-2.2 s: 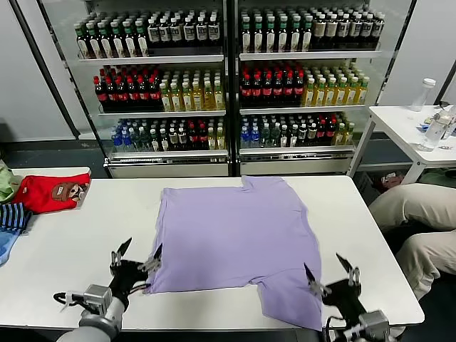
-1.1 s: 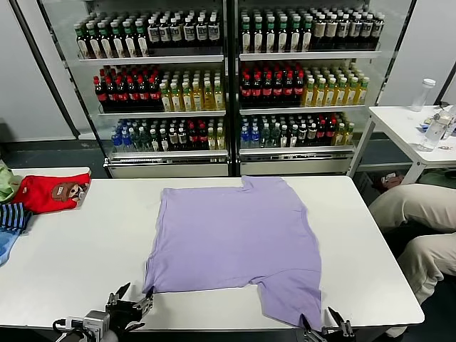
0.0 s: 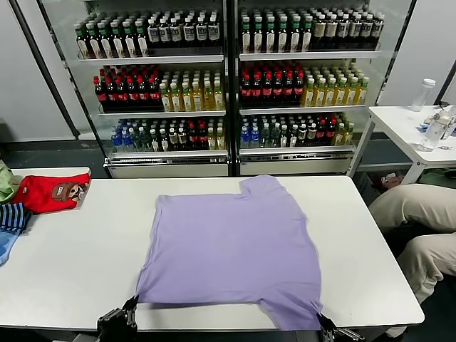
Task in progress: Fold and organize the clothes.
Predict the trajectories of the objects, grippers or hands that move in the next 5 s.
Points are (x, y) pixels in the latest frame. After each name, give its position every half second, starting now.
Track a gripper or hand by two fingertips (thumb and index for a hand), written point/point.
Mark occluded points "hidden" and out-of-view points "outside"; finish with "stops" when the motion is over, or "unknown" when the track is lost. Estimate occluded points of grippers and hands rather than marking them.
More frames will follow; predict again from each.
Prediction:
lavender T-shirt: (236, 251) (228, 251) (227, 244) (227, 239) (226, 237) (226, 237) (226, 237) (226, 238) (224, 239) (224, 248) (223, 259)
robot's left gripper: (136, 294)/(138, 294) (118, 300)/(120, 300) (132, 265)/(133, 265) (143, 248)/(144, 248) (141, 245)/(142, 245) (129, 247)/(141, 249) (117, 259)/(145, 260) (121, 266)/(144, 267) (134, 270)/(140, 270) (131, 280)/(133, 280) (114, 282)/(128, 283)
robot's right gripper: (324, 313)/(321, 313) (320, 294)/(317, 294) (311, 265)/(309, 266) (306, 249)/(304, 249) (299, 243)/(297, 244) (312, 244)/(297, 247) (328, 266)/(299, 270) (317, 276)/(299, 278) (308, 278)/(305, 278) (316, 289)/(314, 290) (325, 278)/(310, 280)

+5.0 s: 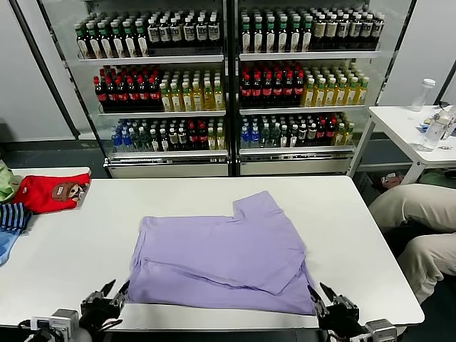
lavender T-shirt: (223, 259) (223, 259) (223, 259) (223, 259) (222, 259) (219, 258) (216, 257) (216, 260) (215, 265) (215, 269) (214, 270)
robot's left gripper: (115, 284)/(128, 284) (110, 248)/(138, 251) (120, 221)/(146, 224) (124, 215)/(148, 218) (126, 217)/(148, 220) (138, 219)/(145, 220) (138, 216)/(140, 216) (138, 221)/(140, 221) (135, 230)/(137, 230) (135, 237)/(136, 237) (130, 241)/(132, 242)
robot's right gripper: (325, 280)/(310, 283) (316, 222)/(289, 225) (295, 187)/(270, 188) (281, 189)/(259, 189) (277, 192)/(258, 192) (268, 192)/(262, 192) (270, 185)/(268, 186) (283, 194)/(281, 194) (284, 217)/(282, 217) (289, 227)/(287, 228) (288, 236)/(286, 236)

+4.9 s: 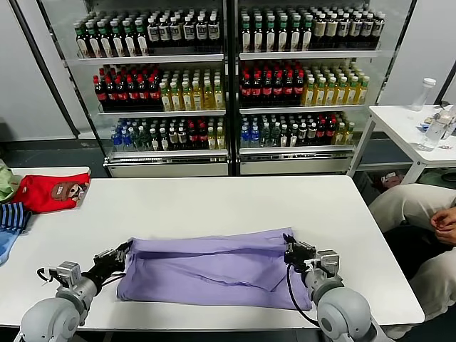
lavender T-shirt: (214, 270) (214, 271) (214, 271) (214, 271) (214, 271) (168, 268) (144, 265) (154, 264) (158, 264) (161, 266) (162, 266)
human hand: (439, 222)/(432, 225) (440, 221)/(434, 224) (441, 218)/(434, 220) (442, 216)/(436, 219) (445, 218)/(439, 221) (445, 219)/(441, 222) (444, 215)/(440, 220) (442, 209)/(439, 217) (443, 214)/(433, 211) (443, 214)/(437, 217) (443, 218)/(437, 219)
robot's left gripper: (130, 240)/(132, 240) (117, 243)/(127, 245) (113, 253)/(139, 253) (119, 260)/(145, 256) (134, 261)/(143, 259) (109, 248)/(111, 248) (31, 237)/(34, 236) (133, 233)/(136, 233) (177, 229)/(184, 229) (124, 232)/(148, 231) (102, 262)/(130, 258)
robot's right gripper: (288, 235)/(286, 235) (297, 244)/(284, 245) (304, 257)/(275, 261) (302, 262)/(273, 267) (301, 263)/(272, 269) (304, 258)/(274, 264) (307, 254)/(277, 260) (308, 256)/(278, 262) (306, 256)/(277, 261) stops

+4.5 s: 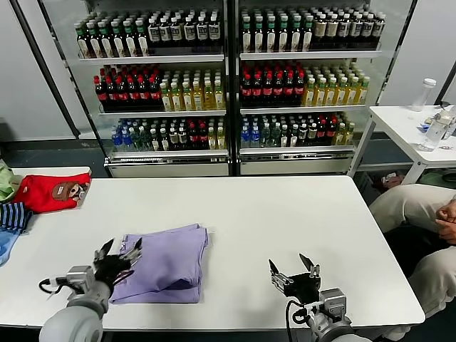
lavender T-shirt: (161, 266) (162, 266) (162, 266) (152, 260) (139, 253) (154, 255) (187, 263) (187, 263) (187, 263) (206, 258) (229, 253)
human hand: (443, 214)/(437, 217) (443, 218)/(437, 219) (443, 222)/(437, 220) (441, 226)/(432, 223) (438, 229)/(427, 225) (436, 232)/(423, 227) (436, 233)/(423, 228) (436, 233)/(423, 227) (436, 233)/(424, 227) (437, 231)/(427, 224) (437, 228)/(430, 219)
robot's left gripper: (124, 232)/(148, 231) (102, 262)/(130, 258) (122, 263)/(132, 261) (100, 252)/(102, 251) (44, 221)/(46, 221) (173, 238)/(176, 238) (152, 201)/(173, 203) (88, 204)/(124, 206) (78, 212)/(115, 212) (72, 213)/(110, 214) (85, 209)/(121, 212)
robot's right gripper: (303, 255)/(273, 260) (304, 257)/(275, 262) (303, 257)/(273, 262) (303, 255)/(274, 261) (304, 256)/(275, 262) (308, 257)/(278, 262) (312, 250)/(283, 256) (262, 252)/(236, 256) (238, 262)/(218, 263) (228, 256)/(223, 256) (263, 227)/(261, 228)

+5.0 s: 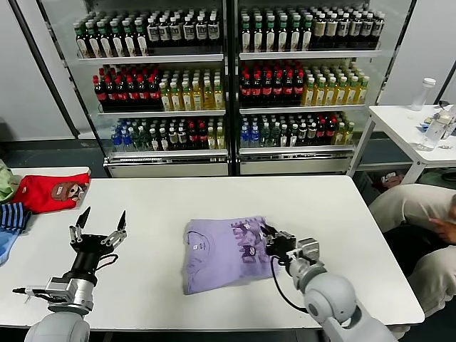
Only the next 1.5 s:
robot's left gripper: (85, 209)/(121, 212) (92, 210)/(129, 215) (95, 206)/(132, 213) (98, 203)/(134, 210)
robot's right gripper: (263, 227)/(261, 228) (301, 212)/(282, 217) (327, 196)/(297, 204) (335, 191)/(304, 199)

